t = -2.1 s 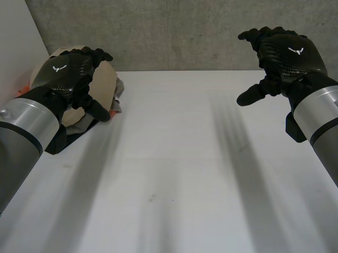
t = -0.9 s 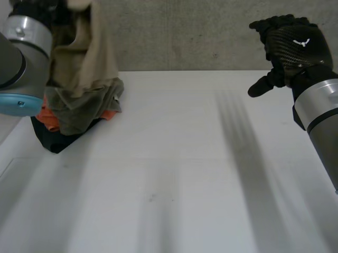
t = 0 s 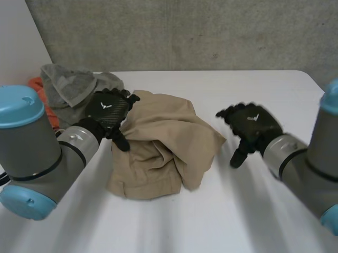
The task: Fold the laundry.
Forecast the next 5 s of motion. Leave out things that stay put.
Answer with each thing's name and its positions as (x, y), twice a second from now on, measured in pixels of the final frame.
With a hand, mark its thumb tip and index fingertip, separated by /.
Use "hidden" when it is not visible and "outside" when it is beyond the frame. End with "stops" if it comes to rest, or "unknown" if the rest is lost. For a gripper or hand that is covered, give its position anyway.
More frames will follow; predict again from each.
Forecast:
tan shorts: (163, 145) (148, 134) (200, 134) (218, 176) (213, 170) (204, 149) (207, 108) (182, 119) (186, 161) stops
left robot hand: (126, 149)/(139, 99) (119, 120)/(126, 91) (228, 156)/(260, 128) (169, 164)/(204, 113) (102, 164)/(113, 112) (143, 170)/(153, 127) (156, 112)/(156, 91) (133, 143)/(146, 104) (128, 215)/(148, 164) (115, 218)/(133, 170) (125, 217)/(138, 186)
right robot hand: (234, 165)/(217, 115) (205, 157)/(204, 111) (289, 105)/(299, 54) (242, 133)/(238, 94) (167, 154)/(157, 140) (199, 70)/(190, 53) (250, 31)/(247, 20) (267, 107)/(256, 82) (257, 176)/(234, 135) (257, 176)/(226, 136) (278, 179)/(250, 151)

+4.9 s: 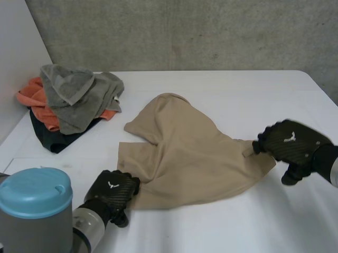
tan shorts: (186, 161) (184, 155) (180, 116) (177, 76) (129, 96) (125, 111) (152, 95) (182, 121) (187, 55) (187, 133) (188, 171)
left robot hand: (124, 224)/(137, 190) (129, 190)/(140, 170) (121, 99)/(129, 85) (114, 8)/(119, 0) (119, 32)/(124, 21) (120, 39)/(125, 28) (87, 49)/(90, 40) (108, 82)/(113, 72) (103, 24)/(109, 17) (131, 170)/(137, 159) (125, 218)/(133, 201)
right robot hand: (285, 182)/(255, 150) (248, 168)/(233, 153) (259, 98)/(248, 86) (269, 29)/(263, 18) (232, 98)/(221, 58) (179, 146)/(173, 112) (230, 71)/(225, 56) (246, 88)/(238, 78) (256, 37)/(252, 24) (246, 162)/(235, 148) (260, 199)/(244, 182)

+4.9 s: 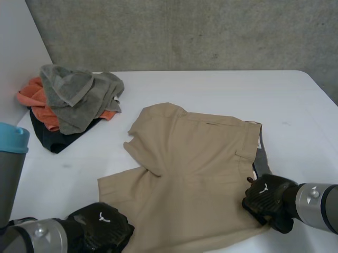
tan shorts: (187, 182) (189, 129) (191, 133) (196, 135) (215, 139) (207, 142) (200, 145) (224, 135) (271, 118) (317, 100) (323, 107)
left robot hand: (123, 250)/(131, 232) (136, 92)/(143, 76) (139, 111)/(149, 68) (142, 138)/(153, 85) (138, 131)/(148, 74) (148, 135)/(162, 81) (158, 139)/(175, 88) (168, 137)/(189, 82) (179, 132)/(203, 68) (189, 126)/(218, 53) (185, 129)/(212, 57)
right robot hand: (262, 221)/(245, 204) (249, 111)/(241, 92) (252, 144)/(241, 113) (244, 149)/(239, 134) (229, 129)/(215, 108) (237, 131)/(224, 98) (245, 132)/(233, 89) (269, 125)/(259, 87) (302, 111)/(296, 89) (336, 97)/(334, 91) outside

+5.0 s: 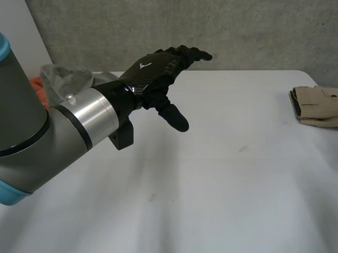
grey towel: (81, 97) (83, 83) (85, 69) (110, 86) (140, 110) (171, 135) (179, 143) (179, 142) (177, 137) (196, 135) (188, 120)
left robot hand: (185, 129)/(212, 57) (136, 72)/(153, 31) (87, 15)/(94, 5) (84, 40)/(91, 25) (94, 85)/(102, 57) (103, 131)/(114, 88) (103, 141)/(115, 95) (102, 139)/(112, 92) (111, 146)/(125, 105) (161, 174)/(169, 150) (152, 141)/(157, 116)
right robot hand: outside outside (263, 143)/(246, 95) (254, 157)/(238, 114) (244, 175)/(228, 138) (233, 193)/(218, 161) (234, 187)/(219, 145) (226, 192)/(215, 165) (207, 125)/(199, 111) (220, 65)/(211, 52) (249, 67)/(244, 55)

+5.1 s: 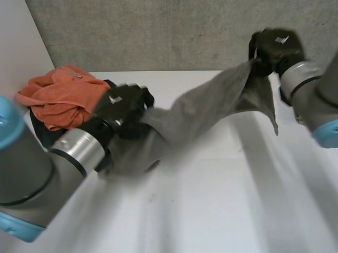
grey towel: (185, 117) (170, 148) (176, 148) (181, 143) (176, 143) (181, 156) (185, 164) (185, 162) (185, 161) stops
left robot hand: (147, 131)/(151, 105) (135, 146)/(142, 98) (128, 194)/(143, 149) (137, 166)/(142, 150) (116, 125)/(117, 114) (118, 162)/(127, 135) (138, 216)/(151, 175) (142, 218)/(157, 182) (147, 205)/(163, 175) (151, 218)/(168, 183) (151, 210)/(166, 178)
right robot hand: (255, 70)/(251, 59) (235, 114)/(228, 75) (248, 153)/(229, 106) (241, 179)/(223, 137) (222, 159)/(212, 135) (227, 143)/(216, 126) (237, 150)/(224, 129) (239, 158)/(226, 136) stops

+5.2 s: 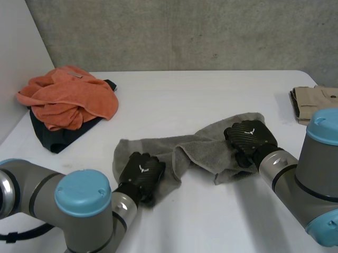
grey towel: (185, 157) (187, 137) (190, 116) (190, 90) (194, 139) (187, 131) (172, 125) (178, 139) (181, 141) (177, 139) (170, 136)
left robot hand: (150, 201)/(162, 173) (135, 147)/(144, 125) (120, 93)/(125, 78) (111, 64)/(114, 52) (127, 123)/(129, 110) (120, 105)/(120, 93) (112, 103)/(114, 91) (117, 131)/(119, 119) (111, 130)/(112, 118) (109, 122)/(111, 111) (108, 121)/(108, 110)
right robot hand: (240, 160)/(227, 137) (242, 122)/(231, 102) (243, 84)/(236, 68) (251, 73)/(234, 54) (243, 157)/(219, 126) (248, 160)/(237, 126) (244, 137)/(239, 121) (245, 135)/(233, 111) (258, 146)/(257, 109) (237, 183)/(235, 152) (220, 168)/(220, 140)

